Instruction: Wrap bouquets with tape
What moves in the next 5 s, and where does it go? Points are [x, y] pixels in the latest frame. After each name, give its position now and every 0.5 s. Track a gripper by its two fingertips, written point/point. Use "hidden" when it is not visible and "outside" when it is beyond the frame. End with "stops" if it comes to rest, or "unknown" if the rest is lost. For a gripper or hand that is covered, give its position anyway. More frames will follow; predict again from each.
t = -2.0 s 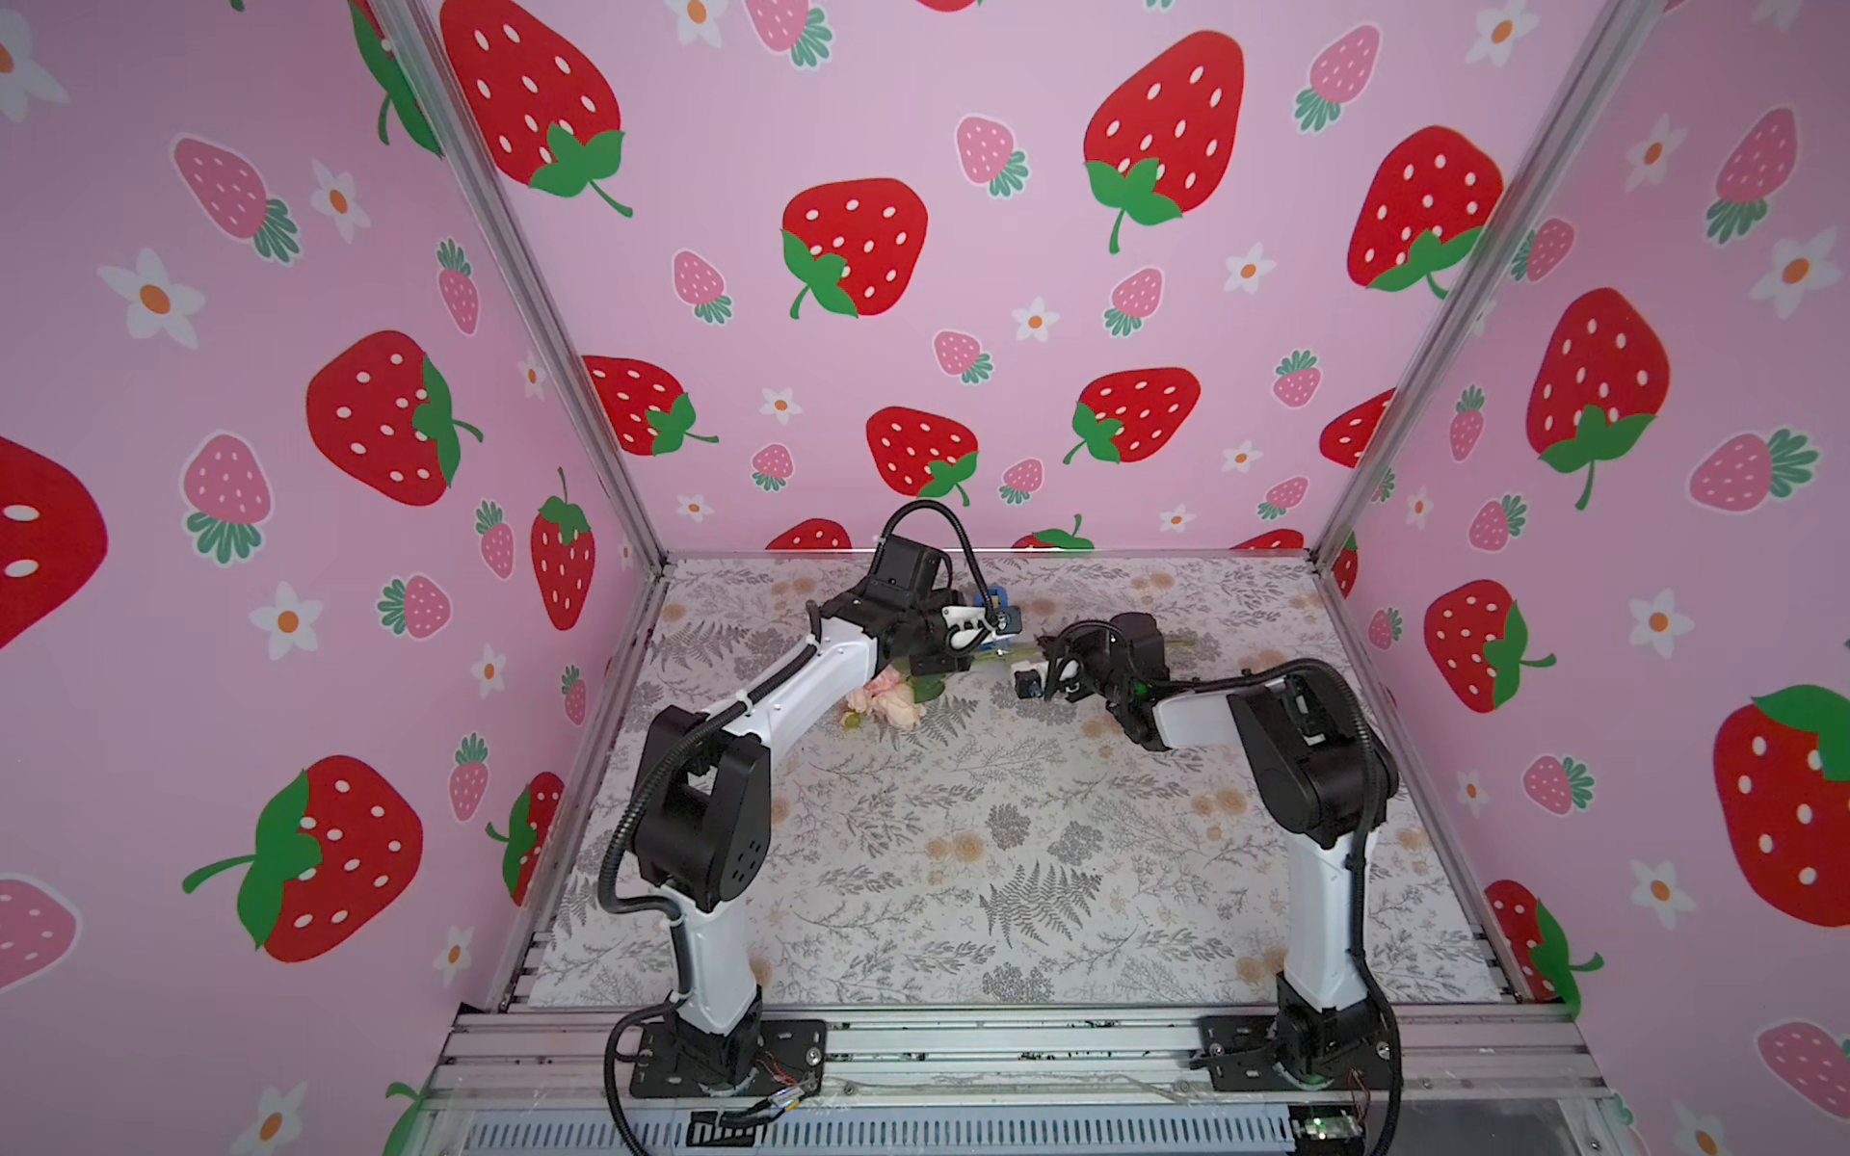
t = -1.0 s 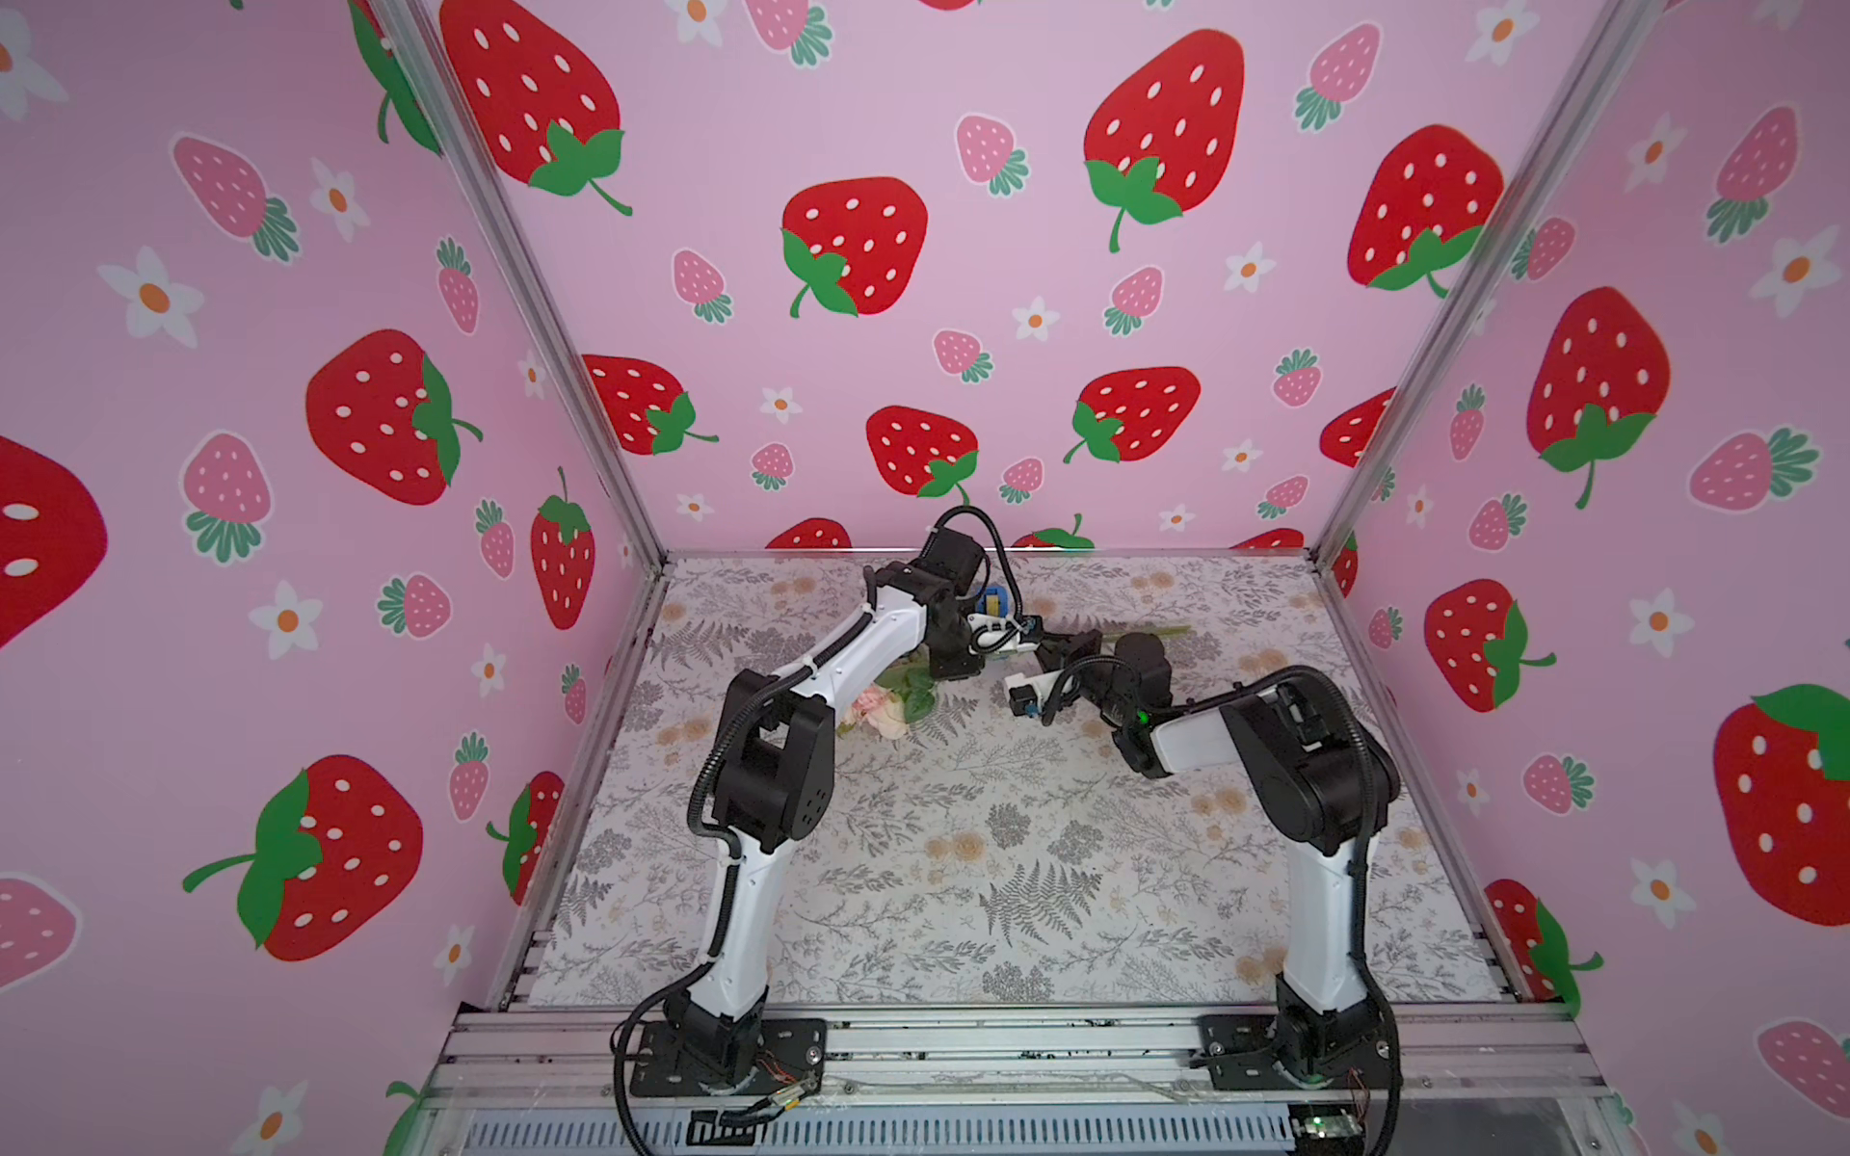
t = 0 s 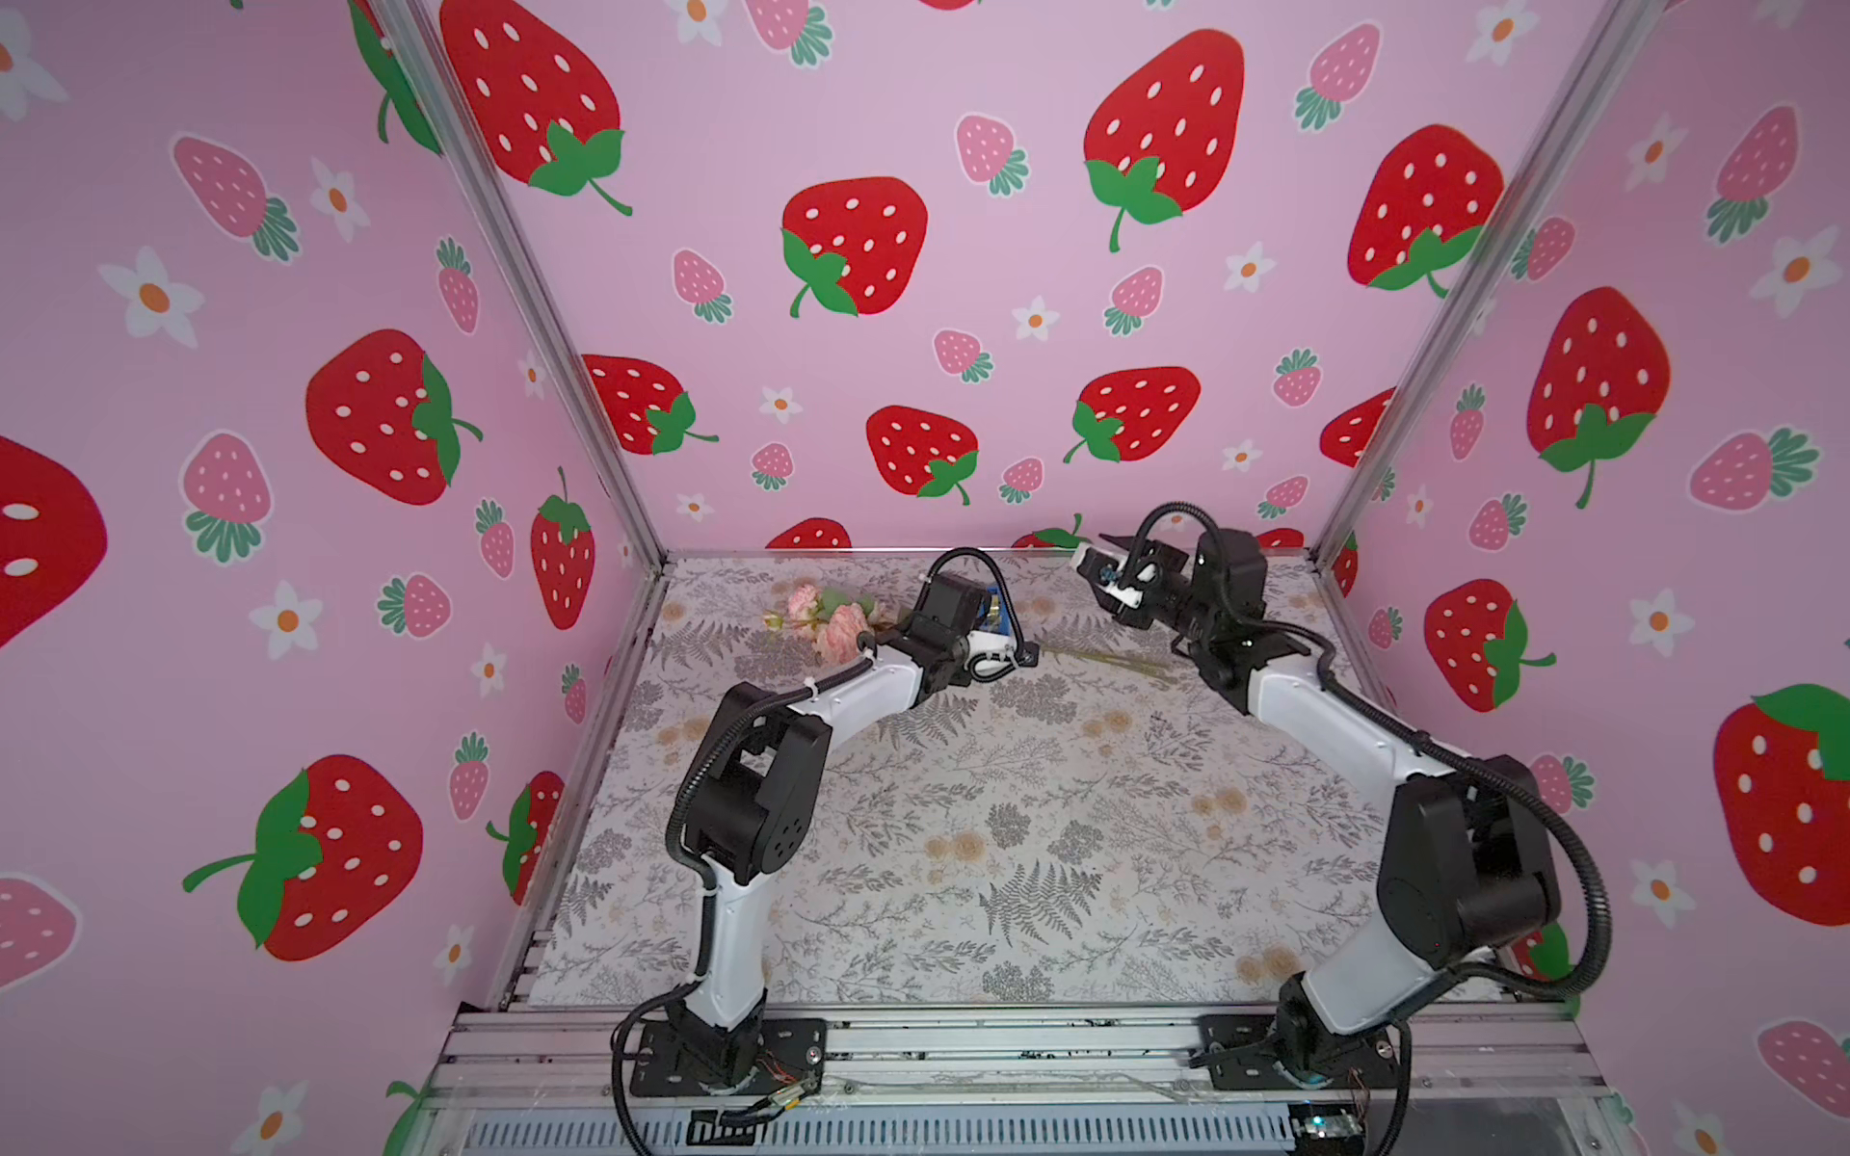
pink rose bouquet: [914, 636] [926, 636] [932, 641] [934, 649] [936, 657] [942, 679] [942, 682] [944, 680] [942, 676] [918, 675] [914, 683]
robot's left gripper: [965, 633]/[965, 639] [981, 628]/[980, 632] [980, 622]/[980, 627] [970, 617]/[968, 635] [970, 610]/[972, 651] [968, 650]/[968, 685] [968, 659]/[967, 692] [963, 688]/[963, 695] [953, 678]/[953, 686] [970, 665]/[969, 672] [970, 678]/[969, 685]
robot's right gripper: [1081, 572]/[1098, 540] [1041, 645]/[1047, 613] [1037, 652]/[1040, 624] [1028, 647]/[1029, 644] [1042, 654]/[1042, 651] [1026, 665]/[1027, 661] [1025, 670]/[1026, 666] [1025, 670]/[1025, 666] [1031, 692]/[1044, 647] [1043, 564]/[1079, 535] [1009, 599]/[1033, 590]

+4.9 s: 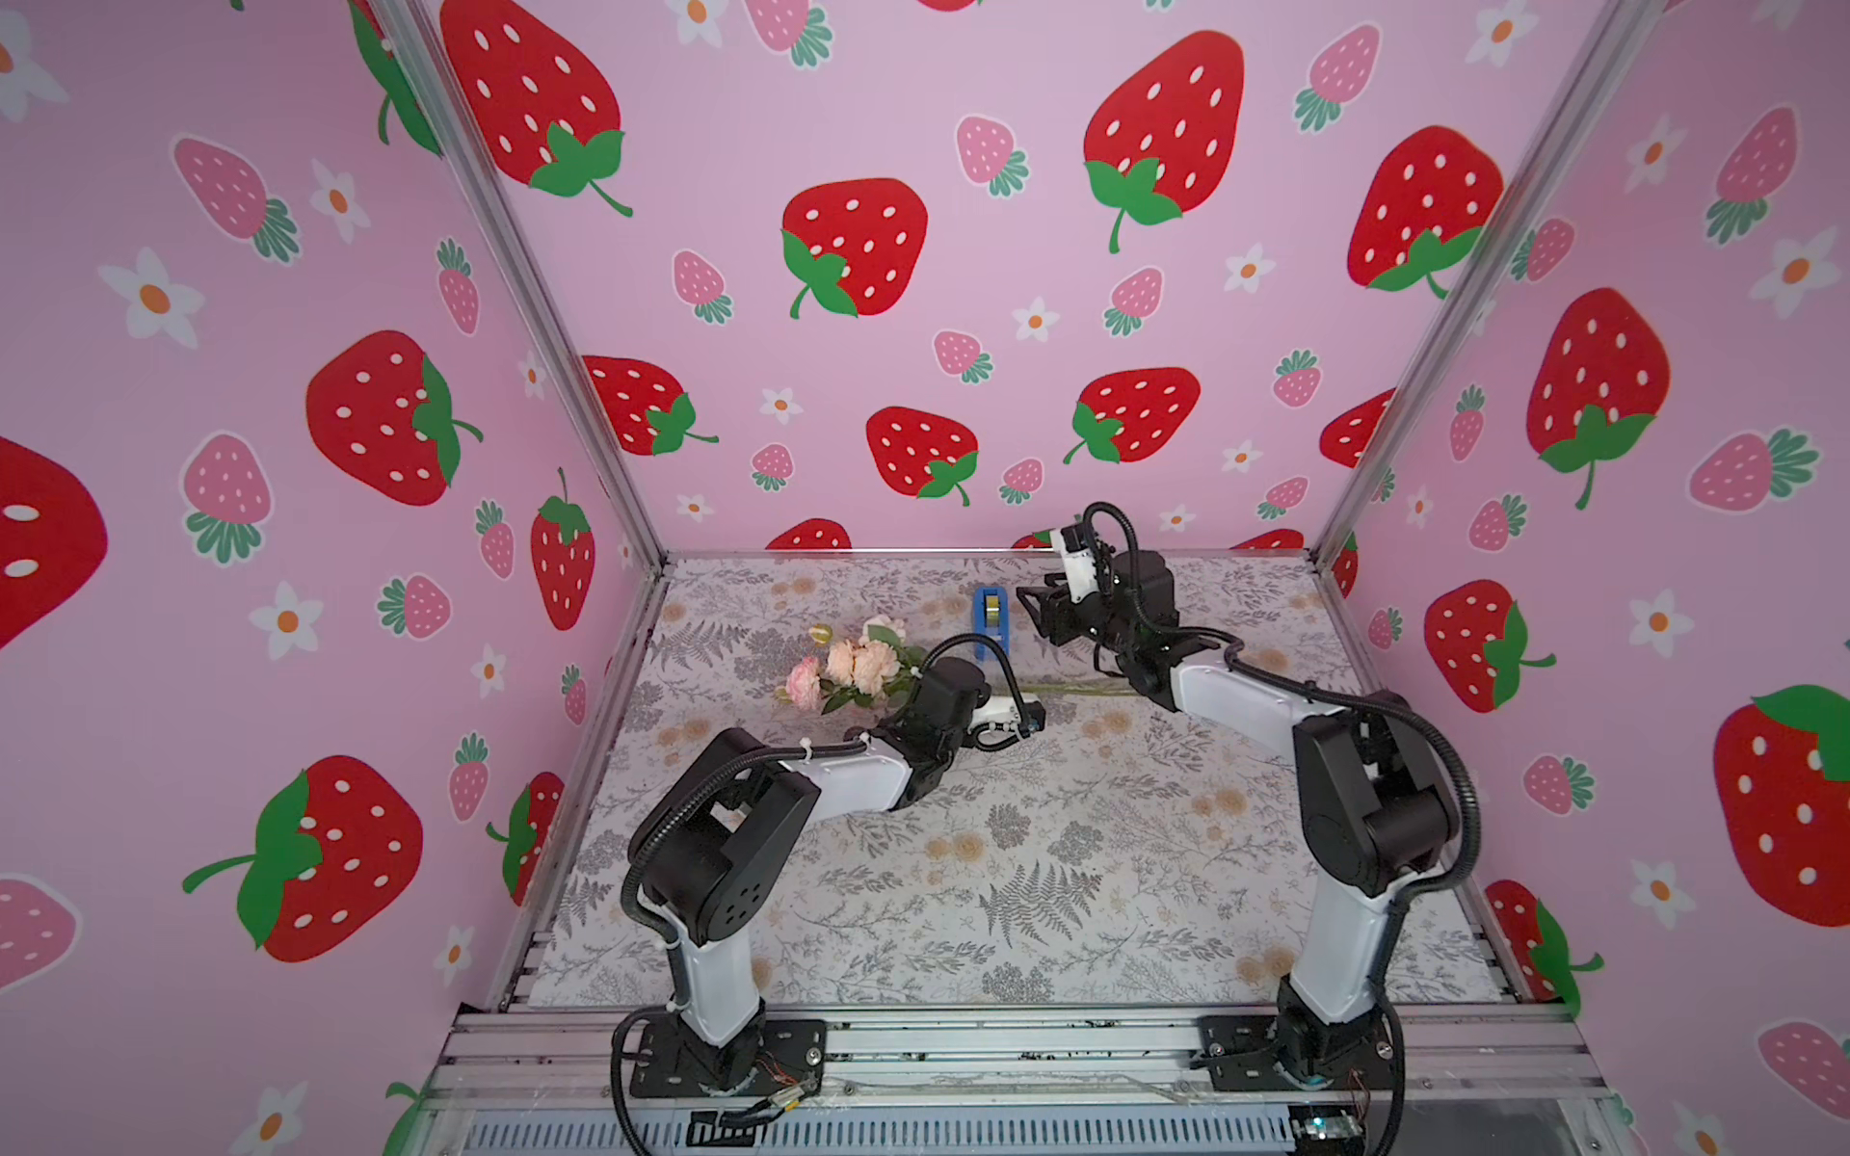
pink rose bouquet: [914, 679] [914, 700] [914, 708] [919, 717] [922, 714] [923, 714] [928, 713] [943, 714] [917, 724] [939, 670] [952, 613]
robot's left gripper: [971, 673]/[970, 680] [959, 700]/[958, 707] [964, 709]/[963, 716] [967, 716]/[966, 722] [971, 715]/[970, 721] [973, 713]/[972, 719] [979, 715]/[977, 722] [987, 714]/[986, 721] [959, 739]/[955, 746] [978, 696]/[975, 702] [981, 688]/[977, 694]
robot's right gripper: [1017, 590]/[1043, 579] [996, 627]/[1017, 625] [992, 643]/[1008, 645] [990, 642]/[1004, 645] [990, 652]/[996, 654] [994, 655]/[994, 655] [1002, 673]/[1002, 673] [1081, 564]/[1112, 569] [1131, 632]/[1163, 628] [1050, 786]/[1076, 767] [1057, 788]/[1069, 778]

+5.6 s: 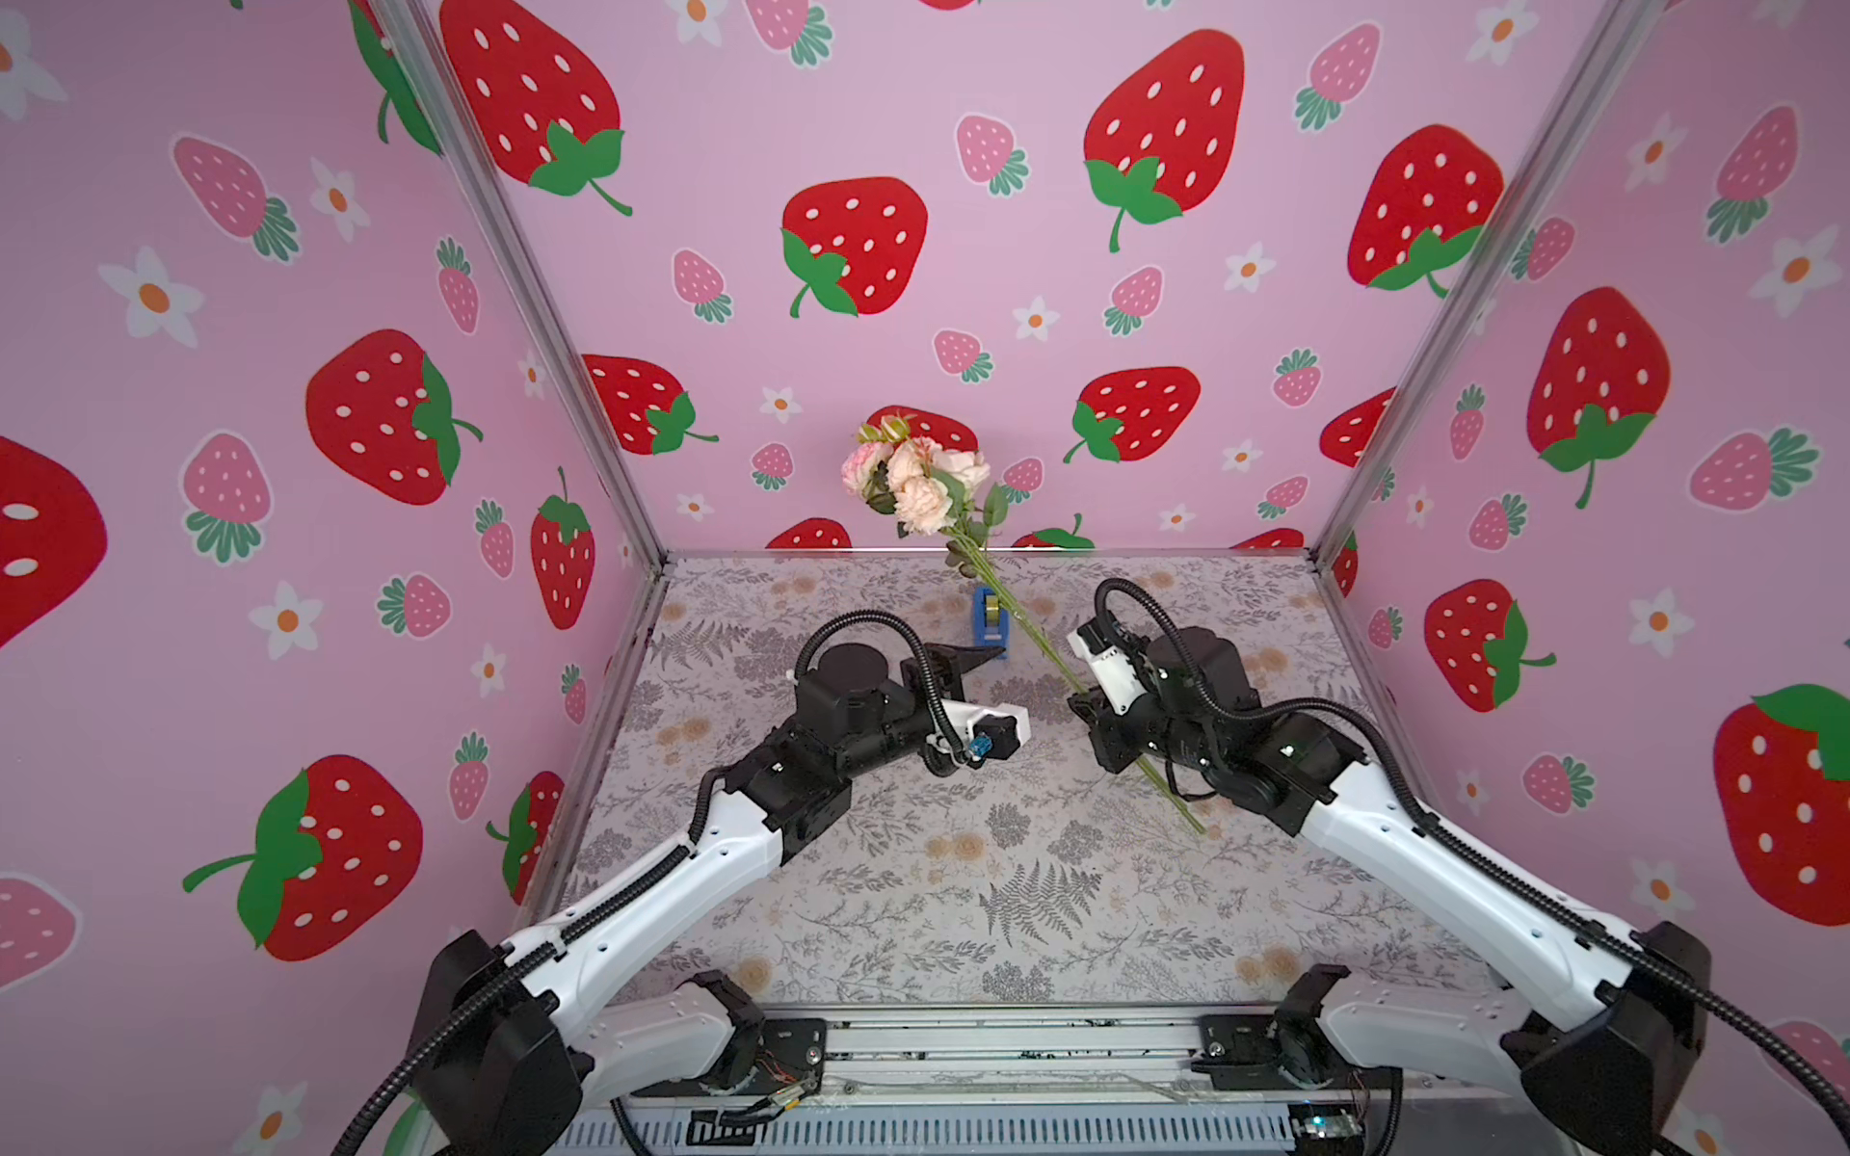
pink rose bouquet: [968, 543] [952, 541] [936, 539] [919, 538] [917, 536] [914, 535] [925, 534] [954, 532] [946, 516] [933, 517] [922, 525]
robot's left gripper: [1001, 651]/[1011, 715] [955, 686]/[976, 729] [958, 663]/[977, 705] [961, 651]/[980, 692] [951, 648]/[970, 688] [955, 635]/[973, 675] [966, 671]/[966, 673] [976, 692]/[976, 694] [964, 656]/[978, 702] [958, 630]/[979, 692] [962, 642]/[974, 679]
robot's right gripper: [1072, 703]/[1073, 702] [1076, 693]/[1077, 692] [1071, 698]/[1072, 697] [1066, 701]/[1067, 699] [1065, 700]/[1066, 699] [1059, 702]/[1061, 700] [1066, 691]/[1068, 690] [1076, 669]/[1077, 668] [1078, 665]/[1079, 664] [1068, 680]/[1070, 679] [1070, 681]/[1071, 679]

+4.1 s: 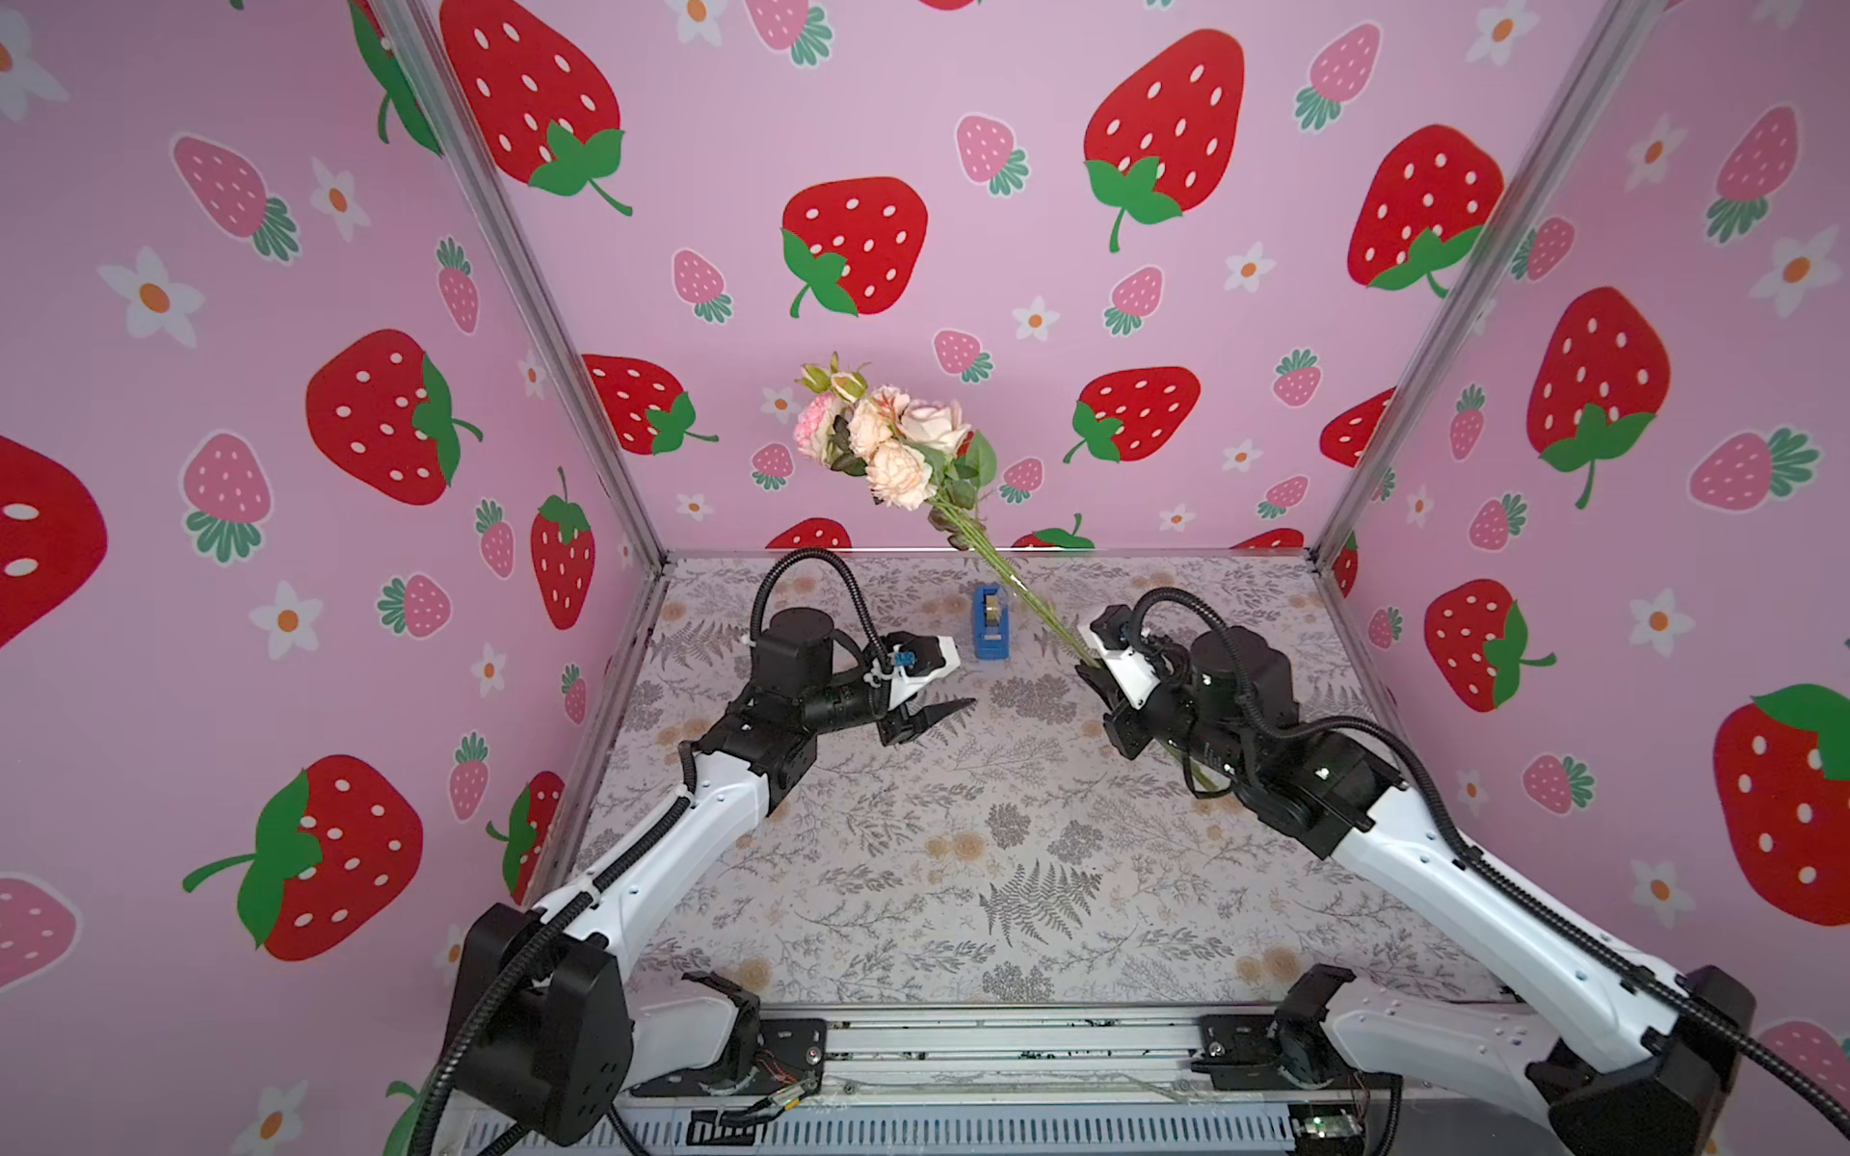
pink rose bouquet: [942, 512] [931, 519] [919, 526] [927, 526] [922, 529] [912, 528] [887, 541] [870, 546] [866, 550] [865, 554] [879, 540]
robot's left gripper: [957, 652]/[972, 700] [959, 629]/[979, 691] [962, 645]/[971, 675] [970, 680]/[971, 681] [997, 683]/[998, 684] [1011, 663]/[1011, 664] [961, 635]/[978, 687] [961, 624]/[980, 680] [975, 651]/[981, 675] [981, 654]/[981, 656] [998, 626]/[999, 630]
robot's right gripper: [1079, 668]/[1080, 666] [1067, 681]/[1068, 680] [1072, 679]/[1073, 677] [1073, 670]/[1075, 669] [1059, 675]/[1061, 674] [1043, 677]/[1045, 676] [1056, 677]/[1058, 675] [1048, 689]/[1049, 688] [1047, 685]/[1048, 683] [1043, 685]/[1044, 684] [1028, 686]/[1029, 684]

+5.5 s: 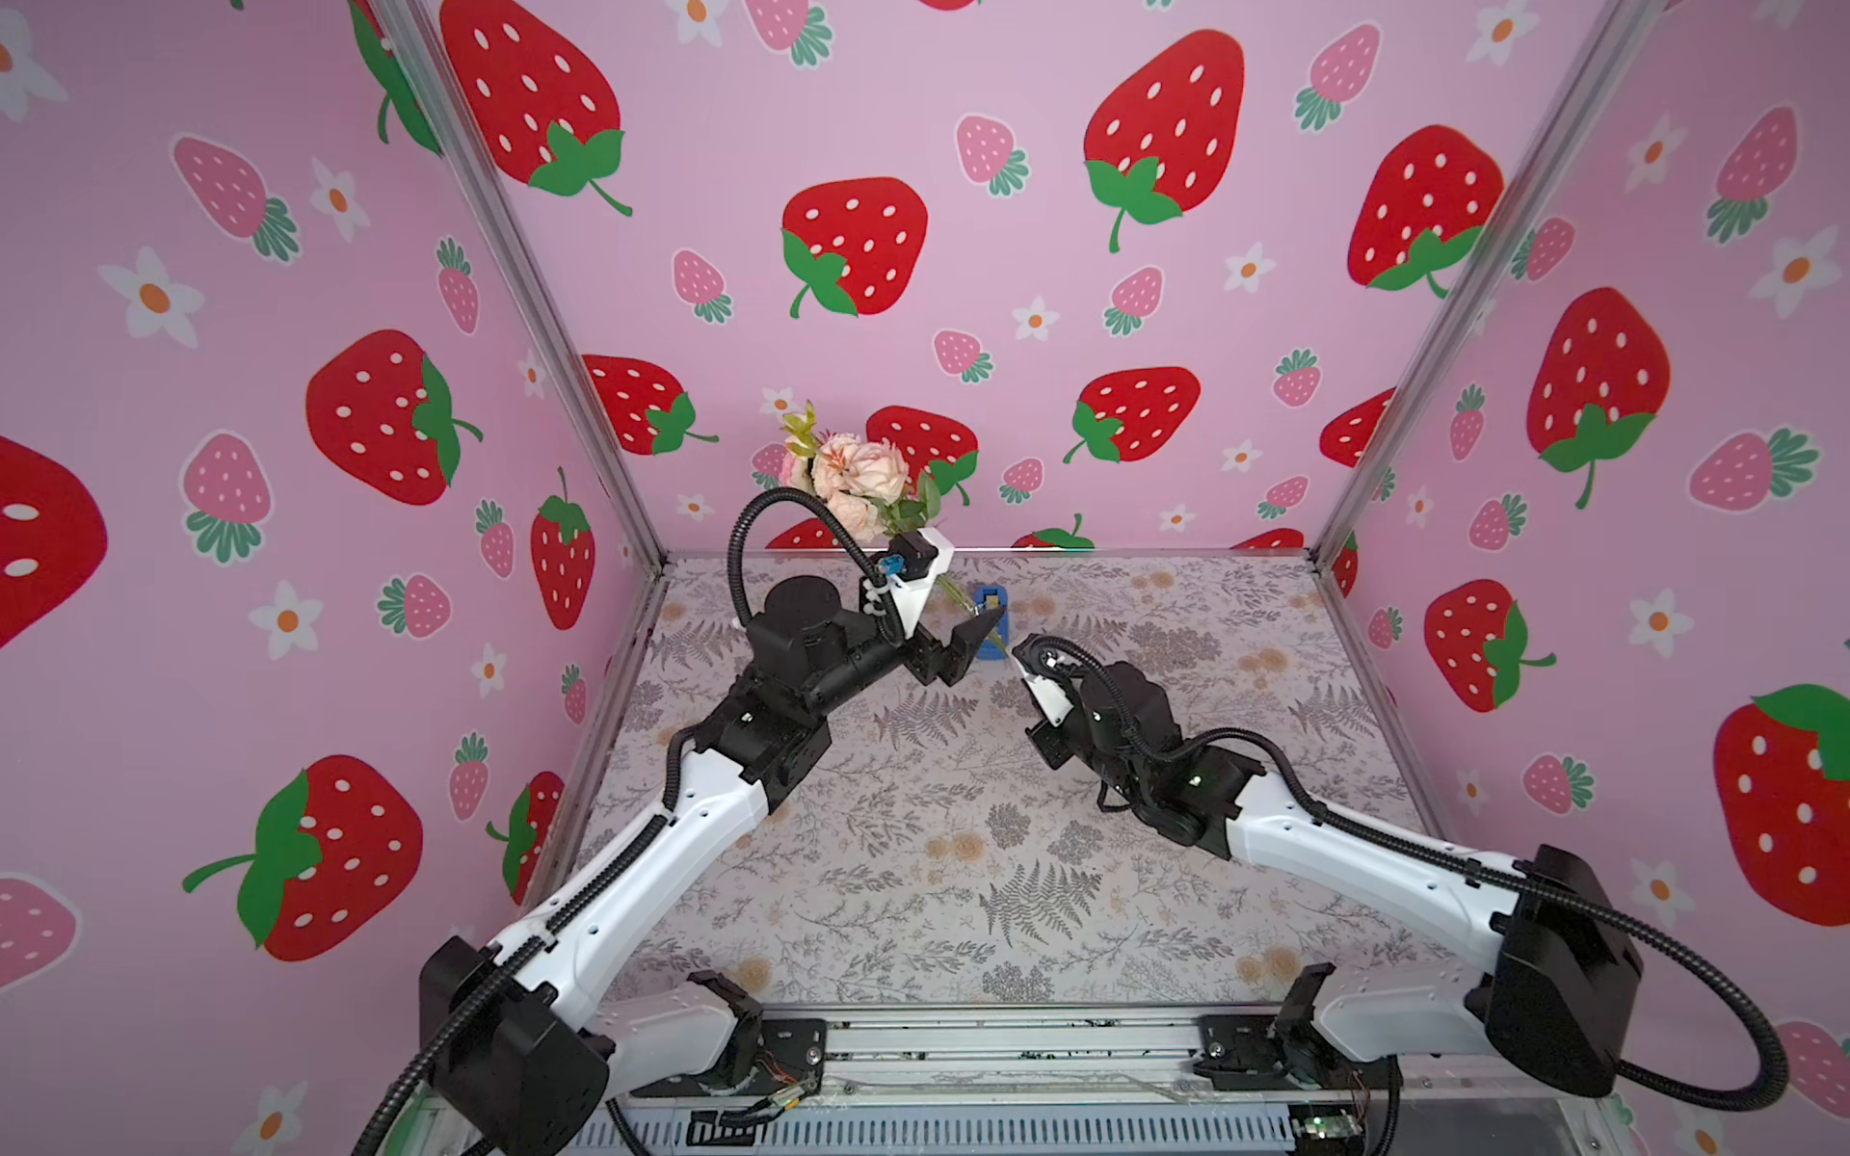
pink rose bouquet: [899, 520] [910, 501] [905, 494] [904, 488] [899, 490] [902, 492] [930, 474] [908, 475] [922, 457] stops
robot's left gripper: [946, 556]/[1001, 608] [876, 602]/[926, 625] [902, 601]/[940, 589] [937, 589]/[972, 576] [941, 573]/[961, 563] [954, 570]/[958, 567] [977, 553]/[980, 553] [998, 562]/[1017, 576] [960, 568]/[996, 579] [950, 585]/[990, 595] [962, 580]/[997, 578]
robot's right gripper: [1028, 679]/[1029, 678] [1033, 655]/[1034, 654] [1018, 659]/[1020, 658] [1017, 657]/[1018, 656] [1008, 659]/[1010, 657] [1008, 663]/[1010, 662] [979, 697]/[1027, 651] [977, 696]/[978, 695] [1001, 671]/[1002, 670] [1015, 661]/[1017, 661] [1014, 662]/[1016, 662]

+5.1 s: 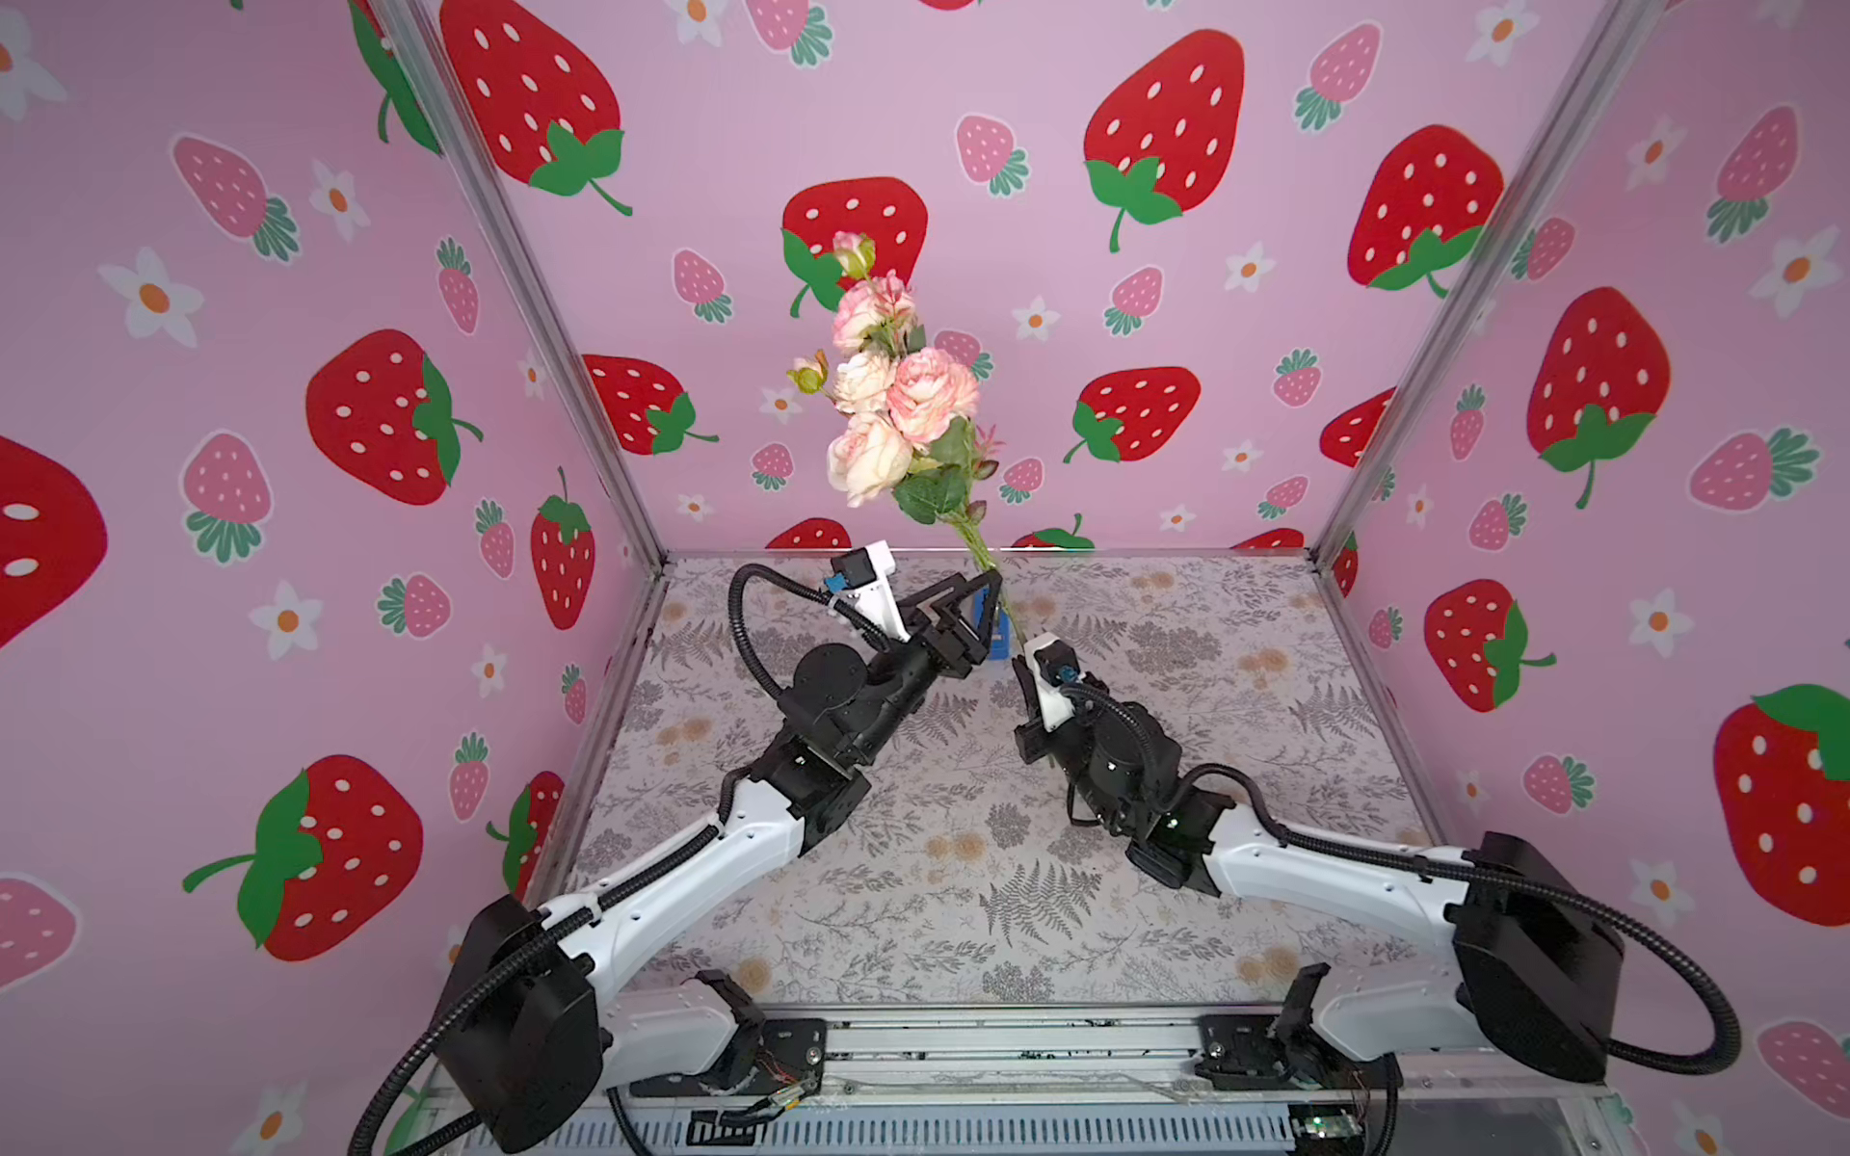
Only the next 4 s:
pink rose bouquet: [928, 454] [928, 462] [914, 467] [903, 474] [932, 468] [982, 450] [993, 442] [985, 440] [972, 434]
robot's left gripper: [963, 577]/[995, 574] [963, 569]/[997, 565] [961, 564]/[981, 558] [972, 554]/[979, 551] [988, 548]/[995, 547] [1022, 564]/[1026, 567] [1018, 562]/[1026, 571] [1004, 558]/[1019, 568] [998, 562]/[1017, 568]
robot's right gripper: [1015, 662]/[1016, 661] [1013, 664]/[1015, 663] [1024, 666]/[1025, 665] [1030, 662]/[1031, 662] [994, 667]/[1039, 649] [981, 698]/[1027, 656] [982, 698]/[982, 697] [994, 682]/[995, 681] [1015, 660]/[1017, 660]

